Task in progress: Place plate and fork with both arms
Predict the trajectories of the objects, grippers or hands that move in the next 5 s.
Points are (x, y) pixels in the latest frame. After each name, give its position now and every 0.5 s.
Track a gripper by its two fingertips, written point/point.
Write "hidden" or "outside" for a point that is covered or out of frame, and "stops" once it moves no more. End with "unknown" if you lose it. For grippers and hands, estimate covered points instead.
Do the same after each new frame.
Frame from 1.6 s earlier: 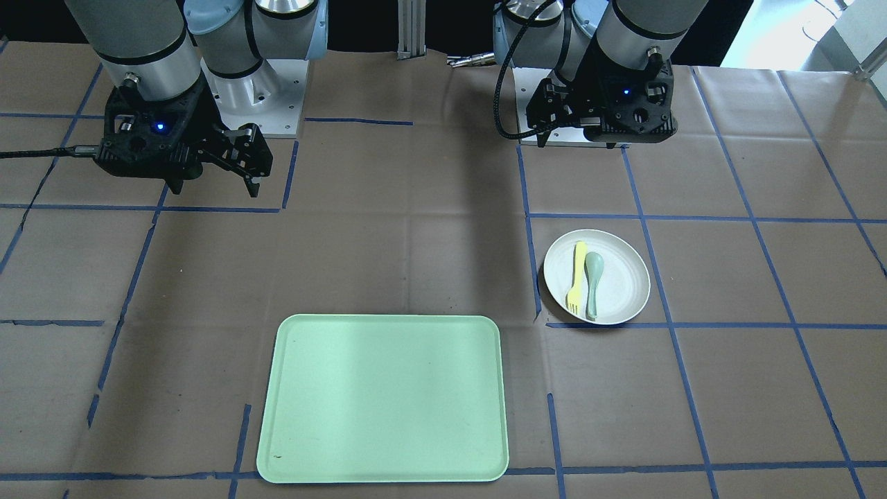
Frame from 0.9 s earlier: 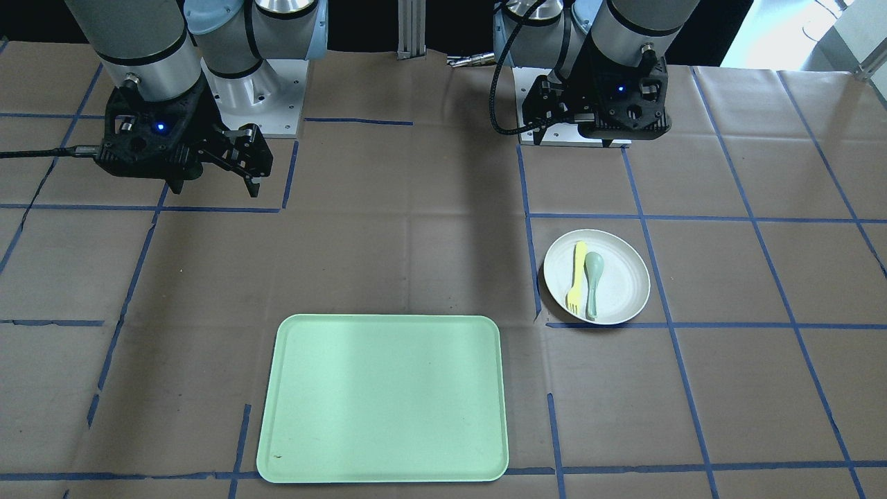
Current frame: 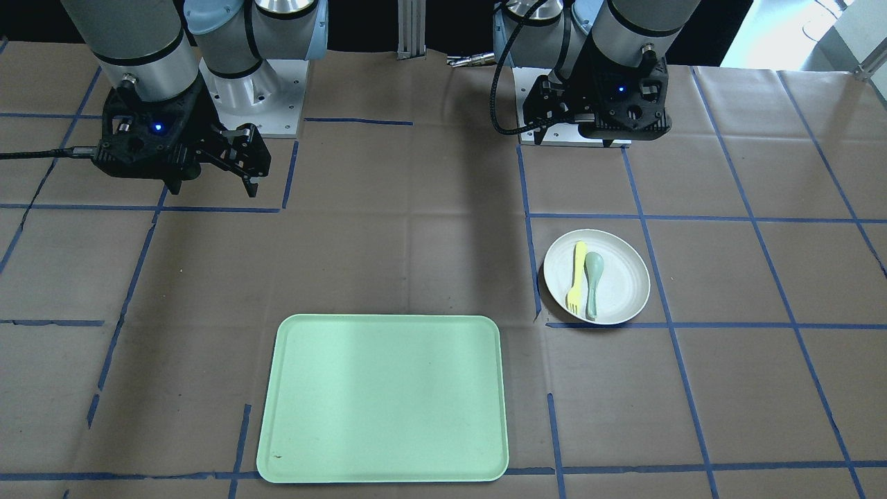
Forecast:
white round plate: (596, 277) (596, 277) (596, 277) (596, 277) (596, 277) (596, 277) (594, 277) (589, 277) (552, 294) (495, 331) (441, 384)
yellow plastic fork: (577, 277) (577, 277) (577, 277) (577, 277) (577, 277) (577, 277) (575, 273) (569, 270) (533, 287) (474, 327) (420, 381)
grey-green spoon: (593, 281) (593, 281) (593, 281) (593, 281) (593, 281) (593, 281) (590, 277) (583, 274) (547, 290) (491, 327) (438, 378)
robot's left gripper: (601, 145)/(539, 142) (628, 186)/(573, 175) (662, 238)/(614, 226) (675, 274)/(635, 263) (667, 280)/(632, 270) (652, 276)/(630, 269) (640, 272)/(639, 272) (637, 276)/(635, 275) (603, 285)/(602, 284) (549, 311)/(548, 312) (491, 367)/(490, 367)

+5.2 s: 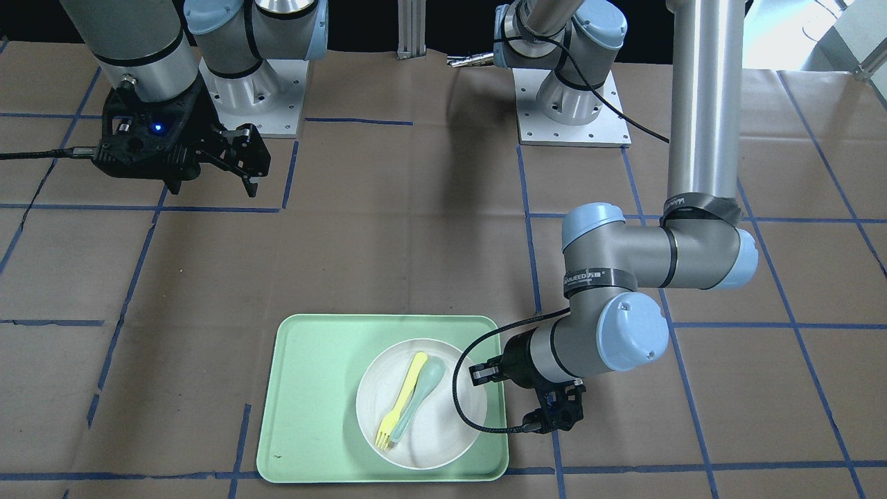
white round plate: (421, 403) (413, 403) (405, 403) (398, 403) stops
yellow plastic fork: (401, 401) (393, 401) (386, 401) stops
grey-green spoon: (419, 396) (411, 397) (403, 397) stops
robot's left gripper: (477, 373)/(475, 374) (457, 370)/(455, 371) (451, 369)/(449, 370) (464, 363)/(442, 371) (500, 326)/(456, 340) (554, 277)/(501, 282) (607, 202)/(544, 204) (640, 121)/(571, 118) (656, 125)/(588, 117) (651, 133)/(584, 124) (648, 139)/(581, 131)
robot's right gripper: (252, 193)/(182, 190) (254, 193)/(184, 190) (255, 193)/(185, 190) (255, 193)/(185, 190) (254, 193)/(184, 190) (255, 193)/(185, 190) (279, 235)/(209, 231) (366, 318)/(302, 312) (390, 361)/(337, 353) (381, 376)/(353, 372) (391, 387)/(364, 382)

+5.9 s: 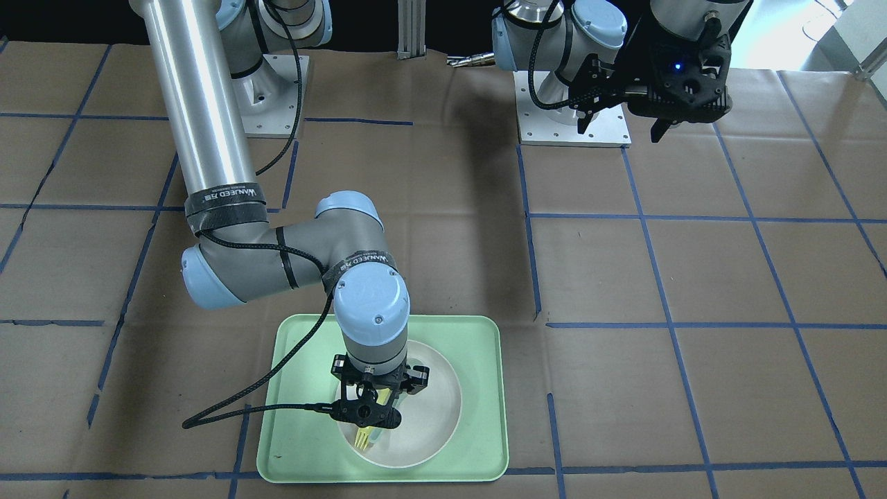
yellow plastic fork: (380, 401) (380, 401) (380, 401) (379, 401) (377, 402) (371, 404) (337, 407) (303, 410) (290, 411) (297, 409) (298, 409)
robot's right gripper: (397, 394)/(370, 389) (393, 398)/(366, 394) (391, 399)/(366, 395) (389, 398)/(369, 395) (382, 397)/(376, 396) (381, 397)/(376, 396) (370, 390)/(364, 390) (323, 398)/(317, 398) (299, 398)/(293, 398) (305, 401)/(300, 401) (320, 408)/(280, 407)

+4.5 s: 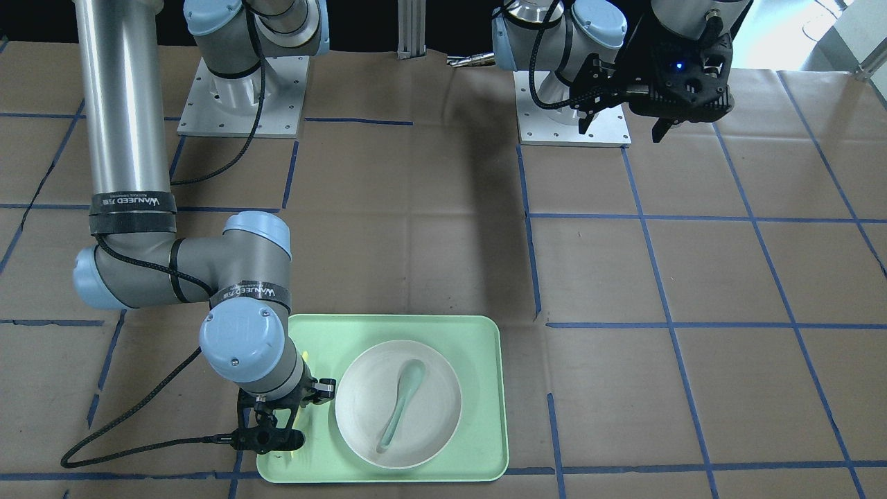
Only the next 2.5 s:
robot's right gripper: (305, 401)/(299, 401) (318, 408)/(282, 407) (311, 390)/(251, 389) (255, 309)/(187, 310) (245, 226)/(175, 226) (243, 210)/(172, 209)

